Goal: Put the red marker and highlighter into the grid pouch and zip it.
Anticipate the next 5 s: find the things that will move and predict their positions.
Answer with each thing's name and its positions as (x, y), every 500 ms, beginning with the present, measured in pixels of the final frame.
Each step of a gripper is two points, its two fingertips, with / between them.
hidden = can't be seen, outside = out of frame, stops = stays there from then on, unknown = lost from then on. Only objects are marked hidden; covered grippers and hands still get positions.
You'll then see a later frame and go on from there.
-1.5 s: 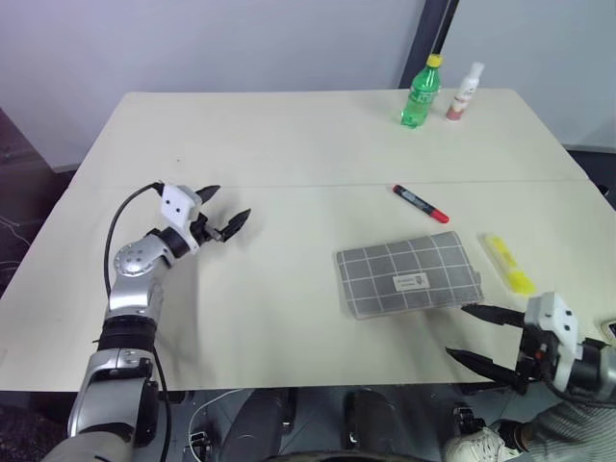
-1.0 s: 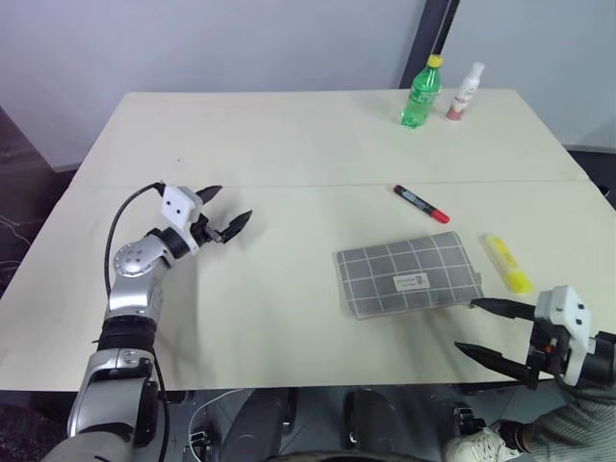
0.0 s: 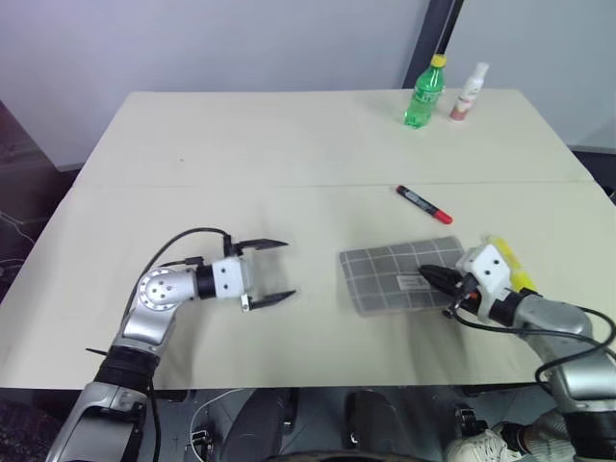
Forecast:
gray grid pouch: (408, 275) (408, 275) (407, 274) (393, 253) (376, 227) (370, 218) (364, 226) (371, 240) (381, 240) (353, 223) (356, 225)
left gripper: (289, 244)/(296, 291) (330, 263)/(329, 291) (372, 282)/(362, 292) (356, 260)/(347, 270) (336, 233)/(327, 244) (330, 227)/(322, 239) (331, 233)/(321, 245) (336, 250)/(325, 261) (346, 253)/(337, 263) (321, 234)/(313, 245) (323, 236)/(315, 247)
right gripper: (421, 267)/(418, 270) (419, 263)/(416, 267) (417, 260)/(415, 264) (432, 252)/(415, 261) (452, 243)/(416, 258) (425, 228)/(414, 233) (388, 240)/(383, 244) (344, 262)/(339, 267) (346, 261)/(342, 300) (472, 234)/(431, 258) (489, 252)/(465, 266)

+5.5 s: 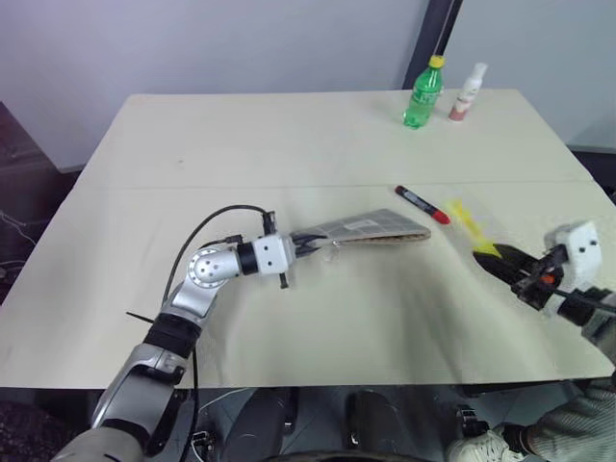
gray grid pouch: (362, 228) (371, 225) (369, 239) (375, 247) (354, 239) (346, 231) (346, 230) (356, 231) (361, 236) (368, 239) (377, 241)
yellow highlighter: (473, 229) (435, 257) (417, 258) (371, 255) hidden hidden hidden hidden hidden hidden hidden
red and black marker: (423, 204) (423, 204) (423, 204) (423, 204) (423, 204) (422, 205) (417, 209) (418, 266) (385, 256) hidden hidden
left gripper: (328, 237)/(321, 247) (334, 234)/(325, 245) (335, 251)/(325, 261) (346, 247)/(335, 258) (318, 245)/(310, 255) (312, 241)/(303, 252) (312, 241)/(303, 252) (320, 243)/(312, 253) (327, 244)/(318, 255) (335, 242)/(326, 253) (342, 242)/(332, 252)
right gripper: (489, 244)/(472, 252) (457, 263)/(445, 279) (434, 257)/(428, 274) (373, 249)/(370, 261) (442, 172)/(409, 216) (432, 199)/(405, 215) (422, 212)/(416, 217) (434, 266)/(427, 279) (395, 252)/(390, 265) (381, 257)/(372, 272) (385, 272)/(368, 292)

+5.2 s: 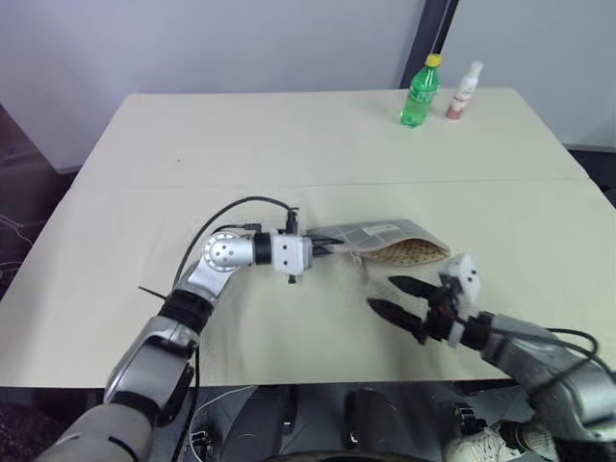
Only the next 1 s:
right gripper: (387, 278)/(366, 299) (346, 257)/(337, 264) (426, 261)/(422, 264)

